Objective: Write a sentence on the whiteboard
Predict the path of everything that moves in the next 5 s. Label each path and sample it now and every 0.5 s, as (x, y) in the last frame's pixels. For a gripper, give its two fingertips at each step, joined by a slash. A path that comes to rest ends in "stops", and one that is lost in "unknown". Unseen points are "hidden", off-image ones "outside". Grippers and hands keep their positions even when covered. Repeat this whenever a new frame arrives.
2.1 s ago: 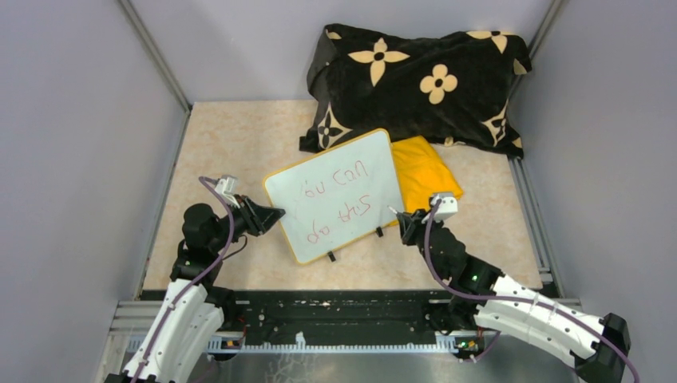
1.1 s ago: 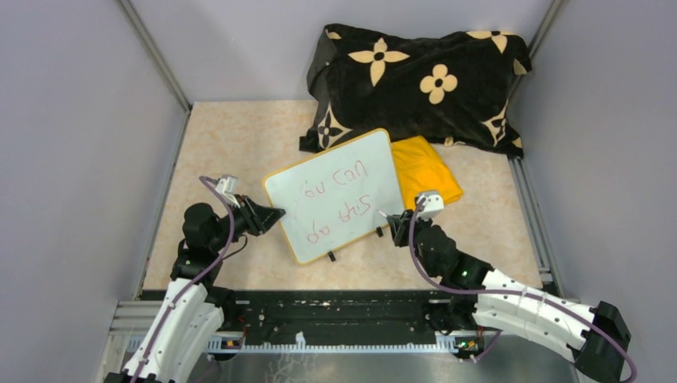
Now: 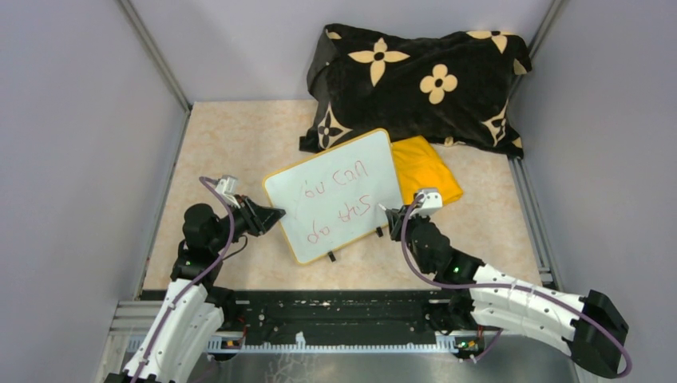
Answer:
robot's left gripper: (279, 209)/(284, 210) (279, 209)/(284, 210) (279, 209)/(284, 210) (279, 209)/(284, 210) (279, 209)/(284, 210) (279, 209)/(284, 210) (278, 210)/(285, 211) (260, 209)/(274, 204) (234, 221)/(255, 205) (214, 227)/(234, 203) (215, 214)/(238, 193)

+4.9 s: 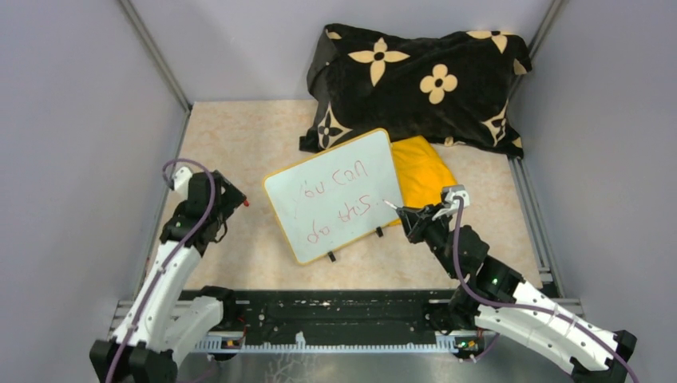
robot's left gripper: (214, 215)/(237, 193) (222, 214)/(246, 197) (233, 212)/(253, 198) (234, 203)/(250, 193) (235, 204)/(247, 196) (234, 203)/(244, 197) (235, 203)/(247, 196) (237, 203)/(249, 197) (239, 202)/(249, 197) (240, 203)/(247, 199) (242, 202)/(244, 201)

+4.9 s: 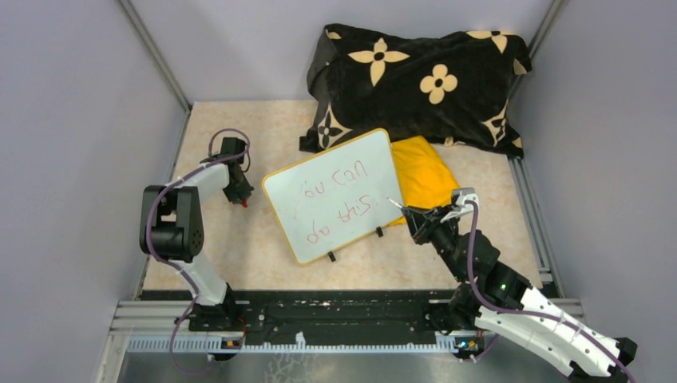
white marker: (402, 208) (402, 208) (402, 209) (401, 208) (402, 199) (395, 169) (343, 159) (312, 168) (290, 170) (289, 168) (292, 164)
red marker cap: (243, 202) (243, 204) (238, 207) hidden (224, 109) (255, 112) (254, 110) (255, 113) (257, 116) (259, 118) (260, 122)
robot's left gripper: (242, 202)/(244, 201) (242, 203)/(244, 202) (233, 203)/(235, 201) (215, 160)/(217, 158) (220, 107)/(222, 106) (254, 107)/(255, 108) (253, 106)/(253, 107) (250, 107)/(249, 108) (257, 112)/(255, 112) (259, 114)/(257, 114) (260, 118)/(258, 118)
robot's right gripper: (405, 206)/(407, 206) (405, 206)/(407, 206) (405, 206)/(407, 206) (404, 206)/(406, 205) (403, 196)/(406, 195) (396, 167)/(400, 166) (344, 156)/(348, 154) (311, 171)/(314, 168) (290, 171)/(294, 168) (289, 169)/(293, 166) (291, 164)/(295, 161)

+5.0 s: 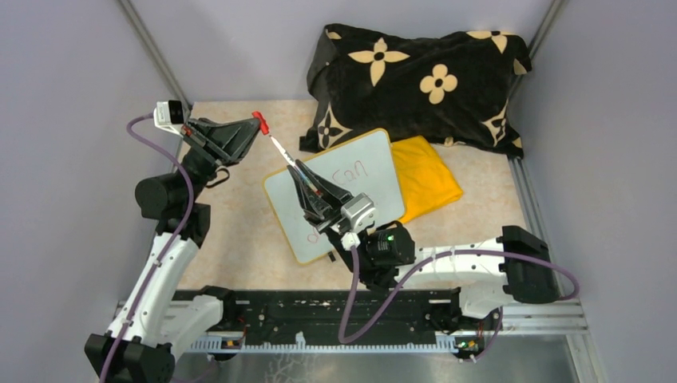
red marker cap: (260, 123) (262, 124) (263, 126) (264, 126) (266, 126) (269, 126) (271, 124) (274, 124) (278, 125) (279, 125) (282, 122)
robot's left gripper: (260, 118)/(258, 118) (263, 120)/(261, 120) (263, 121)/(262, 121) (264, 121)/(263, 121) (266, 122)/(265, 122) (268, 123)/(267, 123) (271, 121)/(269, 121) (275, 122)/(274, 121) (279, 123)/(278, 123) (281, 126)/(280, 126) (288, 127)/(287, 127)
robot's right gripper: (291, 164)/(295, 161) (291, 164)/(295, 161) (289, 165)/(293, 162) (290, 165)/(294, 162) (290, 162)/(294, 160) (288, 158)/(292, 156) (286, 154)/(290, 152) (287, 153)/(291, 151) stops

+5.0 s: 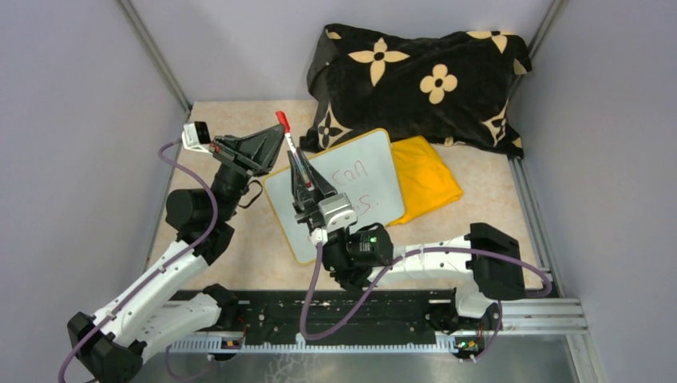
white marker: (294, 151) (294, 148) (299, 150) (314, 156) (313, 163) (313, 164) (316, 163) (317, 162) (308, 160) (299, 159) (318, 144)
red marker cap: (282, 122) (280, 119) (286, 120) (297, 129) (295, 138) (295, 138) (300, 137) (302, 135) (294, 133) (284, 133) (304, 115)
robot's left gripper: (288, 128)/(287, 128) (292, 137)/(291, 137) (308, 155)/(300, 162) (286, 134)/(283, 143) (299, 131)/(300, 136) (297, 132)/(298, 135) (299, 134)/(299, 134) (311, 133)/(311, 133) (304, 129)/(304, 129) (291, 131)/(290, 131) (311, 153)/(309, 156)
robot's right gripper: (291, 149)/(295, 147) (291, 145)/(296, 144) (294, 146)/(299, 144) (315, 156)/(319, 154) (311, 164)/(315, 161) (312, 164)/(316, 161) (311, 166)/(315, 163) (318, 162)/(322, 160) (309, 156)/(314, 154) (300, 157)/(304, 155) (318, 143)/(322, 141)

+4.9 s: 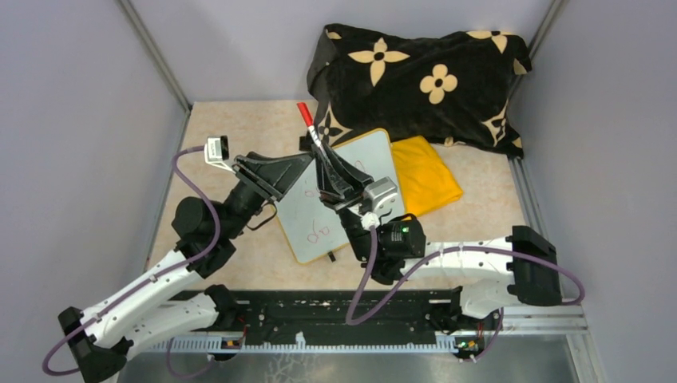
white marker: (318, 143) (315, 154) (306, 160) (304, 162) (302, 165) (306, 182) (314, 208) (316, 216) (323, 218) (351, 227) (385, 238)
red marker cap: (305, 113) (299, 127) (290, 134) (286, 135) (282, 136) (293, 154) (308, 183) (314, 191) (321, 195) hidden hidden
robot's left gripper: (312, 153)/(310, 156) (297, 140)/(298, 146) (310, 140)/(312, 144) (311, 144)/(311, 144) (304, 143)/(304, 143) (312, 166)/(312, 166) (323, 199)/(323, 199) (326, 203)/(326, 203) (327, 200)/(328, 207) (264, 163)/(287, 173) (225, 172)/(259, 167)
robot's right gripper: (316, 143)/(320, 141) (314, 154)/(318, 152) (307, 160)/(310, 157) (307, 164)/(310, 162) (298, 183)/(318, 166) (319, 217)/(335, 194) (307, 225)/(317, 207) (304, 219)/(309, 210) (310, 218)/(311, 216) (354, 208)/(355, 207) (414, 218)/(416, 218)

